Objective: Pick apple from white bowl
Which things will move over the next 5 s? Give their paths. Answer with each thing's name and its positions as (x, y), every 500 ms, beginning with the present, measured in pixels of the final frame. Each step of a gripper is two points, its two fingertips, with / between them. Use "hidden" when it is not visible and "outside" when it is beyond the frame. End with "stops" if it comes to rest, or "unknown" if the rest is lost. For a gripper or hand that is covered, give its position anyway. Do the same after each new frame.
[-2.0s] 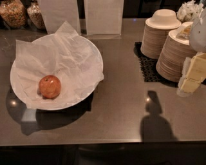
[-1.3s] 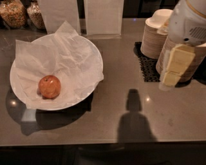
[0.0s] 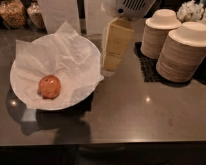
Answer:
robot gripper: (108, 74)/(103, 8) (93, 73)/(86, 7) (78, 72)/(70, 7) (75, 73)/(64, 6) (69, 76)/(52, 5) (66, 78)/(51, 11) (58, 82)/(48, 26) (58, 86)/(50, 33) (51, 91)/(46, 32) (52, 91)/(48, 32) (51, 92)/(50, 33)

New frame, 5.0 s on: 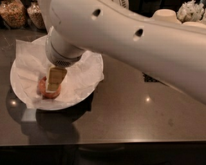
robot gripper: (51, 92)/(50, 33) (45, 90)/(49, 32) (41, 92)/(50, 34) (37, 89)/(52, 30) (40, 90)/(56, 33) (53, 98)/(73, 41) (56, 101)/(76, 45) (49, 97)/(71, 42) (46, 96)/(68, 43) (42, 94)/(65, 42) (44, 99)/(66, 48)

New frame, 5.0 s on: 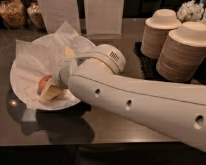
red apple: (50, 87) (50, 86) (51, 82) hidden hidden hidden hidden hidden (64, 73) stops
white paper liner: (57, 68) (57, 67) (56, 64) (56, 63) (56, 61) stops
robot gripper: (44, 99)/(66, 48) (44, 97)/(66, 47) (45, 93)/(67, 46) (47, 86)/(64, 50) (48, 80)/(60, 54) (49, 75)/(58, 57) (49, 75)/(58, 57) (48, 80)/(60, 54) (45, 93)/(67, 46) (49, 91)/(72, 45) (51, 89)/(75, 43)

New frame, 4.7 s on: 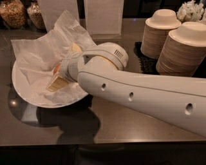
robot gripper: (50, 90)/(73, 44) (51, 88)/(76, 43) (53, 86)/(79, 42) (54, 84)/(82, 40) (56, 83)/(84, 41) (56, 84)/(83, 43) (53, 87)/(80, 45) (52, 88)/(78, 49) (53, 85)/(75, 54) (54, 82)/(73, 58) (55, 80)/(72, 60)

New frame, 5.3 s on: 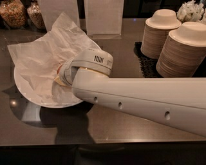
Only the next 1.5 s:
red apple: (67, 73) (68, 69) (70, 58) (70, 58)
robot gripper: (55, 80)/(71, 61) (55, 76)/(73, 54) (56, 67)/(74, 42) (56, 67)/(74, 42)

